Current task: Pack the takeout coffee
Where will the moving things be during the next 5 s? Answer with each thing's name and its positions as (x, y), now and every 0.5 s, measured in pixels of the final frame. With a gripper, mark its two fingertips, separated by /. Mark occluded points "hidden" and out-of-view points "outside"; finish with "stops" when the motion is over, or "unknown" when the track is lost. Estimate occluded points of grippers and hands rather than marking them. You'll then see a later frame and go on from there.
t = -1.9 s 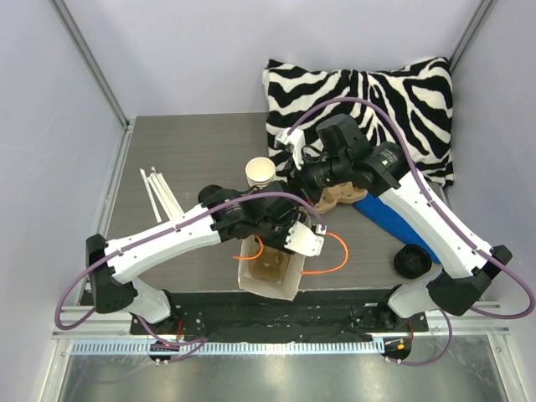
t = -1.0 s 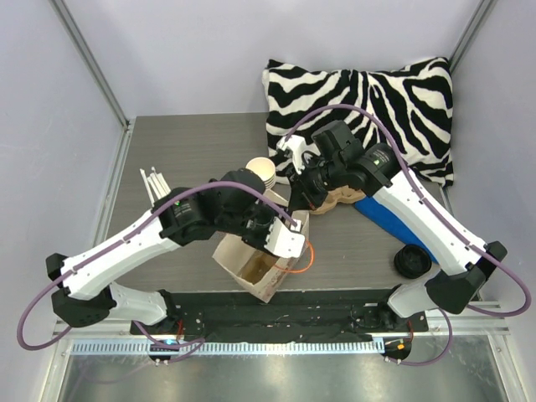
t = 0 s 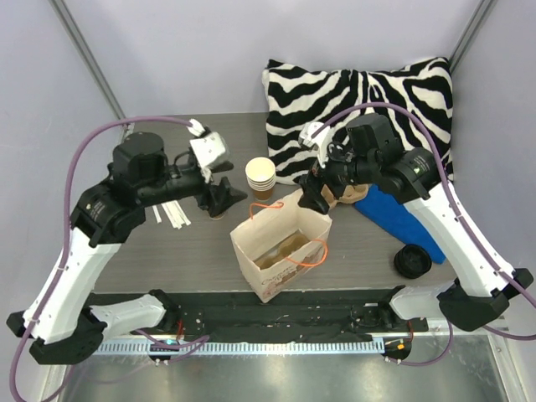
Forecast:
paper bag with orange handles: (281, 246) (279, 243) (276, 237) (273, 230) (275, 234) (278, 243) stops
brown cardboard cup carrier: (285, 255) (282, 251) (277, 244) (272, 236) (273, 240) (277, 252) stops
robot's left gripper: (234, 167)/(248, 194) (212, 176)/(231, 189) (211, 184)/(229, 192) (211, 187)/(230, 193) (195, 186)/(222, 190) (189, 183)/(217, 188) (192, 181)/(218, 189) (202, 186)/(226, 196) stops
robot's right gripper: (299, 203)/(313, 174) (273, 220)/(271, 186) (272, 209)/(272, 201) (280, 200)/(280, 200) (292, 212)/(292, 212) (296, 217)/(296, 217) stops

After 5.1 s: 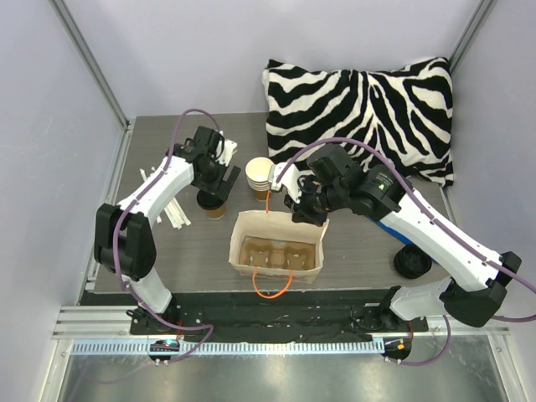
brown coffee cup with black lid: (213, 203) (213, 203) (213, 203) (213, 203) (213, 203) (213, 204) (213, 204) (213, 205) (213, 208) (213, 213) (212, 216)
brown cardboard cup carrier: (277, 255) (277, 255) (277, 255) (277, 256) (276, 256) (276, 256) (276, 256) (276, 256) (276, 255) (275, 245) (285, 241)
robot's left gripper: (204, 188)/(227, 199) (204, 188)/(228, 200) (202, 188)/(227, 200) (202, 188)/(225, 199) (202, 188)/(225, 200) (202, 191)/(224, 202) (203, 192)/(225, 202) (203, 192)/(222, 200) (203, 197)/(222, 204) (202, 200)/(221, 207) (202, 203)/(221, 211)

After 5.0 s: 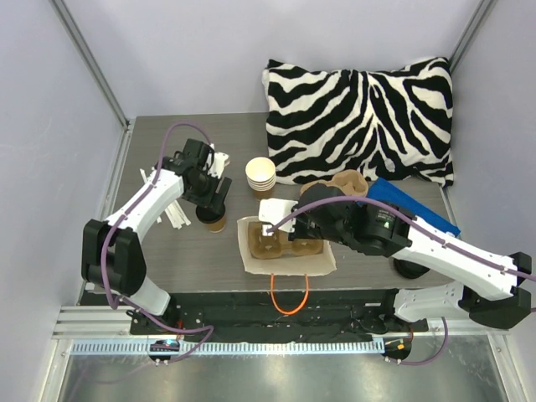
paper bag with orange handles: (286, 245) (283, 246) (286, 242) (286, 239) (289, 230) (290, 222) (280, 222) (276, 221) (269, 217) (266, 214) (259, 218)
brown coffee cup with black lid: (212, 216) (210, 218) (207, 219) (207, 213) (209, 196) (221, 181) (236, 190) (236, 187) (247, 199) (257, 207) (259, 212)
brown cardboard cup carrier: (286, 240) (284, 239) (286, 238) (286, 233) (287, 223) (286, 223) (277, 227) (273, 230) (265, 228) (262, 228) (259, 233)
robot's left gripper: (202, 204)/(220, 211) (199, 207)/(218, 214) (197, 208)/(215, 218) (196, 209)/(215, 218) (192, 174)/(213, 183) (199, 175)/(218, 189) (218, 186)/(232, 205) (215, 172)/(228, 198) (229, 186)/(243, 211) (243, 192)/(263, 210) (245, 210)/(262, 229)
robot's right gripper: (293, 214)/(294, 214) (294, 212)/(294, 212) (295, 210)/(295, 210) (295, 209)/(295, 209) (299, 196)/(300, 195) (306, 187)/(306, 186) (297, 194)/(298, 193) (294, 194)/(294, 193) (290, 190)/(290, 190) (288, 190)/(288, 190) (280, 198)/(280, 198)

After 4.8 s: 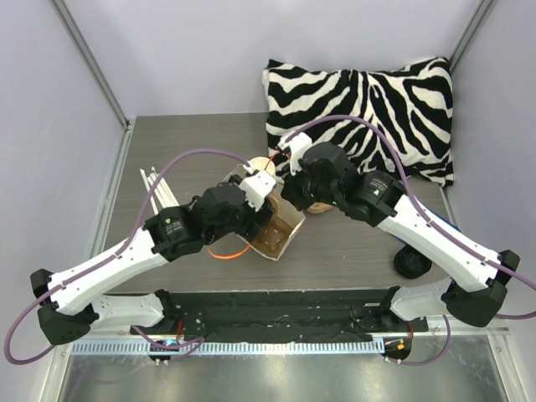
paper bag with orange handles: (261, 213) (255, 230) (255, 249) (255, 262) (257, 270) (254, 270) (254, 270) (253, 266) (248, 262) (244, 259) (245, 256)
brown cardboard cup carrier: (259, 229) (258, 242) hidden (258, 257) (260, 258) (258, 259) (260, 260) (259, 259) (257, 257) stops
robot's left gripper: (246, 201)/(265, 219) (249, 218)/(260, 243) (251, 227)/(252, 254) (255, 242)/(251, 268) (244, 240)/(237, 266) (242, 243)/(236, 268) (237, 243)/(232, 267) (237, 236)/(234, 260) (232, 231)/(232, 255) (229, 225)/(232, 249) (232, 225)/(235, 250)
robot's right gripper: (284, 193)/(285, 193) (274, 210)/(274, 209) (275, 226)/(275, 226) (270, 240)/(270, 240) (273, 240)/(273, 240) (267, 245)/(267, 245) (267, 238)/(267, 238) stops

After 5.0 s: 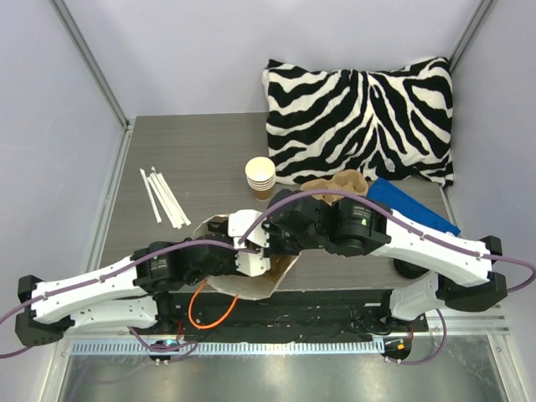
paper bag with orange handles: (245, 256) (245, 258) (248, 258) (249, 260) (252, 261) (254, 261) (256, 255) (254, 256) (255, 246) (265, 233) (271, 226)
brown cardboard cup carrier: (255, 255) (255, 256) (256, 256) (257, 257) (259, 258) (260, 258) (263, 253) (262, 254) (263, 250) (267, 242) hidden
robot's left gripper: (232, 225)/(235, 250) (231, 233)/(231, 258) (234, 237)/(232, 262) (236, 238)/(234, 263) (240, 242)/(238, 266) (241, 241)/(240, 265) (239, 232)/(240, 257) (241, 236)/(242, 260) (245, 234)/(246, 258) (251, 225)/(251, 248) (253, 219)/(253, 242)
robot's right gripper: (267, 239)/(267, 239) (270, 241)/(270, 241) (271, 235)/(271, 234) (270, 232)/(270, 231) (271, 233)/(271, 233) (272, 230)/(272, 230) (271, 221)/(271, 220) (273, 223)/(273, 222) (278, 218)/(278, 218) (286, 191)/(286, 191) (289, 184)/(289, 184)

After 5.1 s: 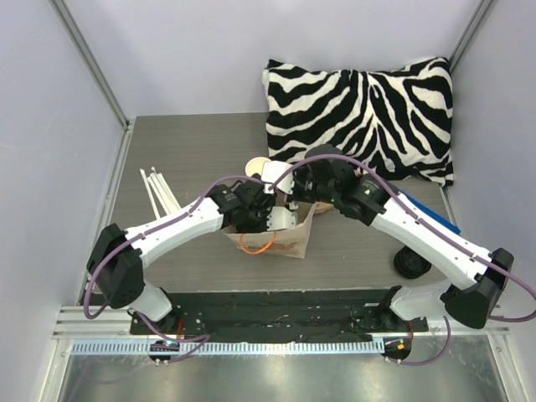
paper bag with orange handles: (271, 224) (270, 223) (270, 220) (270, 216) (269, 219) (268, 220) (270, 222) (270, 222) (267, 219) (266, 215) (267, 213)
robot's right gripper: (289, 184)/(289, 184) (287, 182)/(288, 181) (287, 182)/(287, 182) (288, 177)/(288, 177) (285, 181)/(285, 181) (286, 180)/(286, 180) (287, 181)/(287, 181) (288, 181)/(288, 181) (286, 181)/(286, 180) (284, 174)/(284, 174) (284, 173)/(284, 173)

